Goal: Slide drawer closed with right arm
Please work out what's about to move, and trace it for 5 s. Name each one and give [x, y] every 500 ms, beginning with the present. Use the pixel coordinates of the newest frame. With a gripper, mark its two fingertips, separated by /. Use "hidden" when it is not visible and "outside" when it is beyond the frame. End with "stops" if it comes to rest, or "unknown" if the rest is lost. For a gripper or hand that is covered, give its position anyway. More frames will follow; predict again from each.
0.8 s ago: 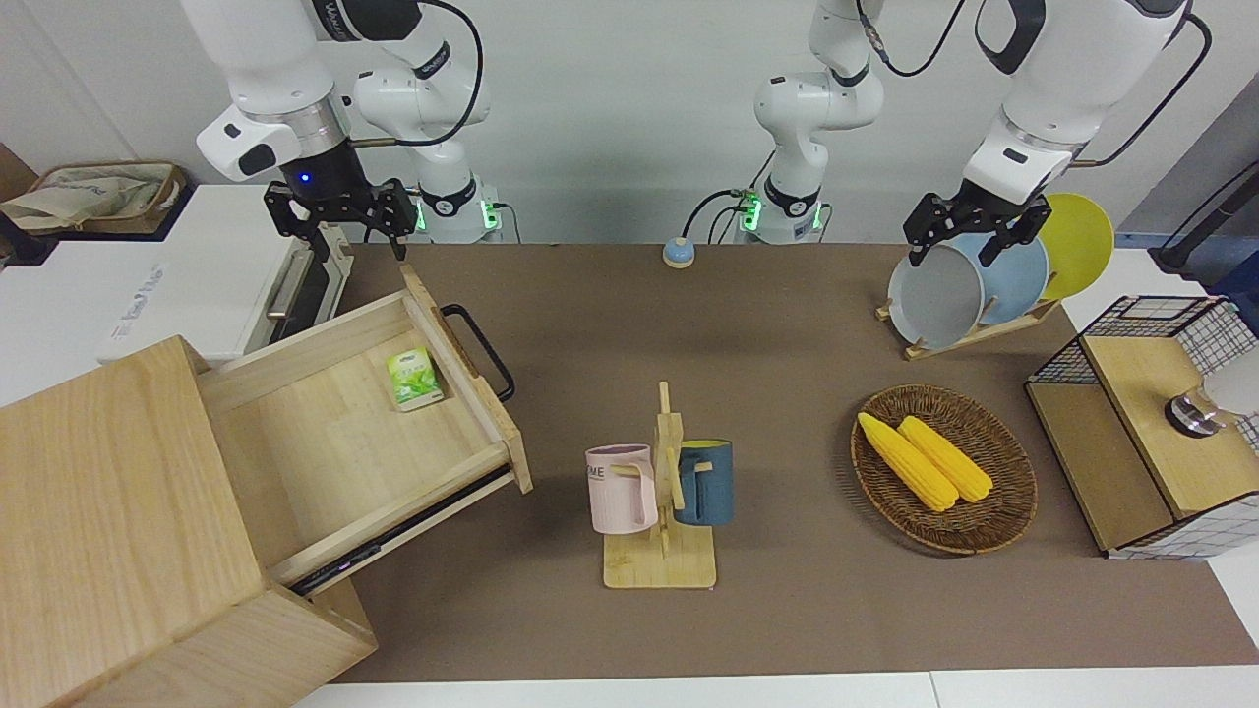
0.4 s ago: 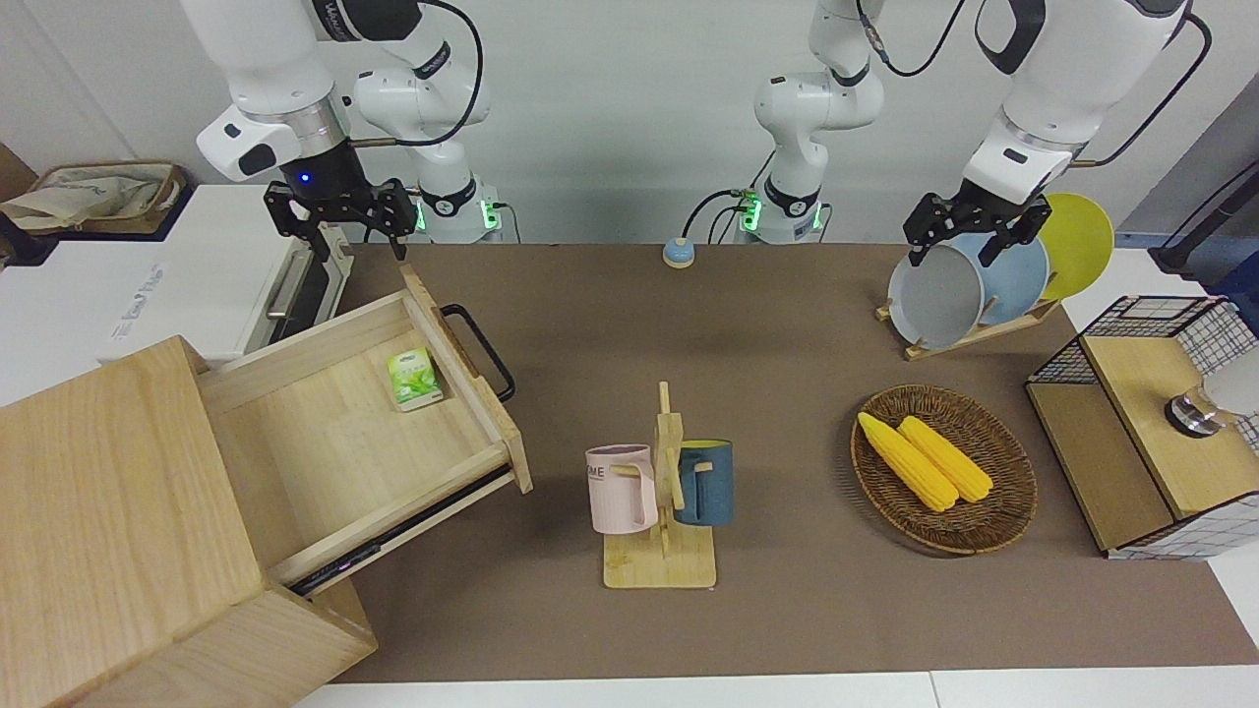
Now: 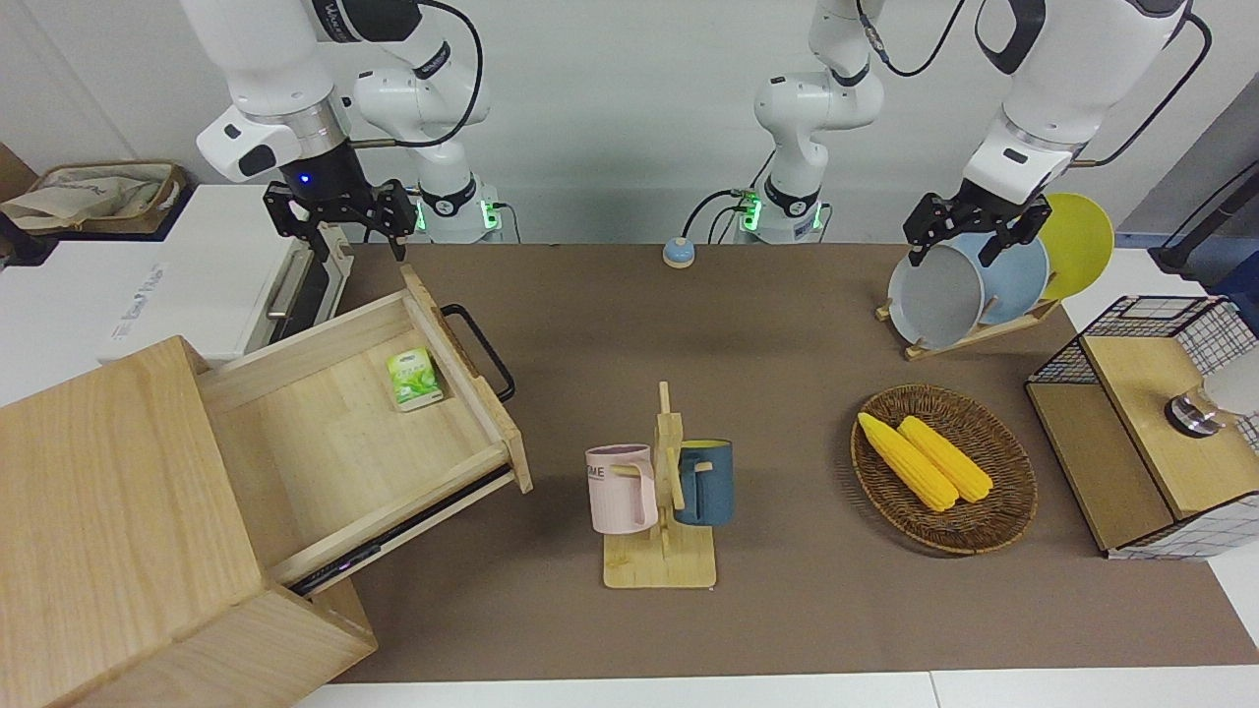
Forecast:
wooden drawer with black handle: [358, 431] [358, 431] [358, 431] [358, 431] [358, 431] [358, 431] [358, 431] [358, 431] [358, 431] [356, 431] [329, 446]
small green box: [413, 378] [413, 378] [413, 378] [413, 378] [413, 378] [413, 378] [413, 378] [413, 378] [413, 378] [412, 379] [381, 393]
left gripper: [323, 258]/[401, 258] [328, 260]/[399, 260] [352, 263]/[386, 263] [373, 265]/[382, 265] [408, 254]/[416, 254] [457, 252]/[465, 252] [512, 278]/[519, 278] [567, 303]/[573, 303] [544, 337]/[550, 335] [511, 379]/[517, 377] [477, 401]/[483, 399]

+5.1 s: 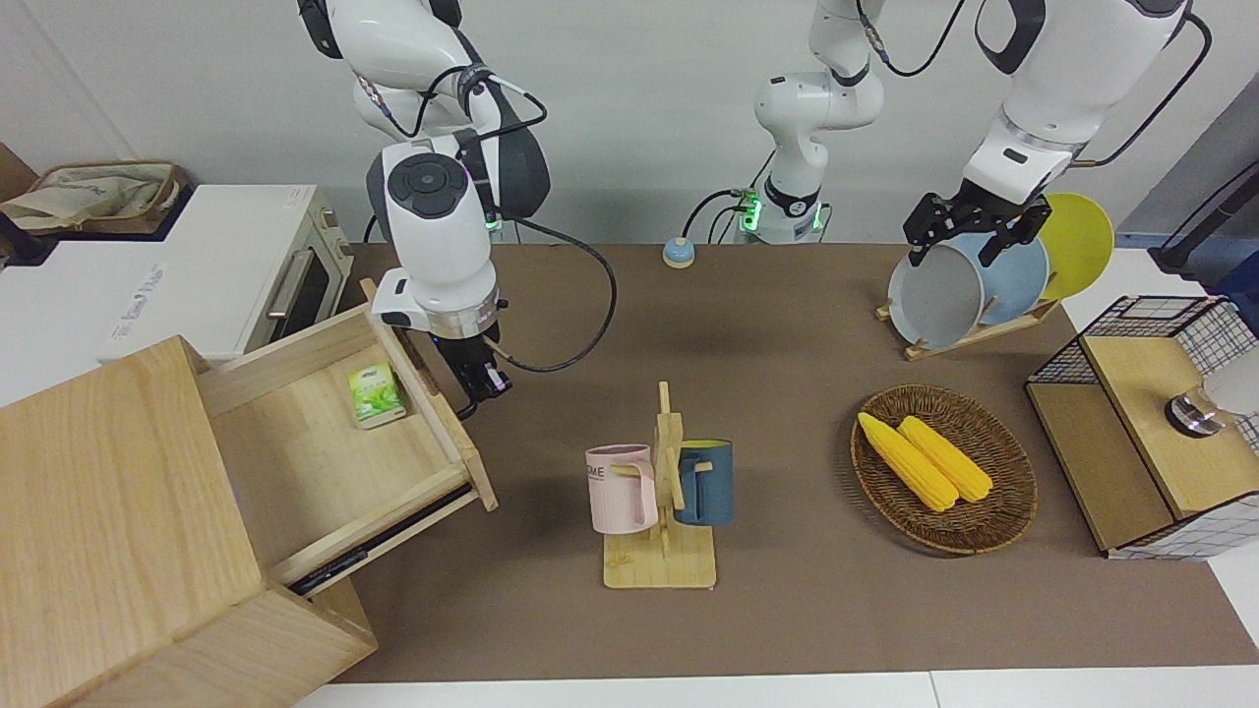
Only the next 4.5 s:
wooden drawer with black handle: [325, 448] [275, 473] [250, 486] [200, 512] [171, 526] [159, 531] stops
small green box: [376, 395] [325, 418] [298, 431] [245, 457] hidden hidden hidden hidden hidden hidden
left gripper: [472, 403]/[478, 401] [425, 416]/[431, 414] [397, 422]/[402, 420] [344, 434]/[350, 432] [316, 438]/[322, 436] [305, 439]/[311, 437] [327, 440]/[333, 438] [438, 389]/[444, 389] [471, 308]/[478, 308] [439, 279]/[446, 279]

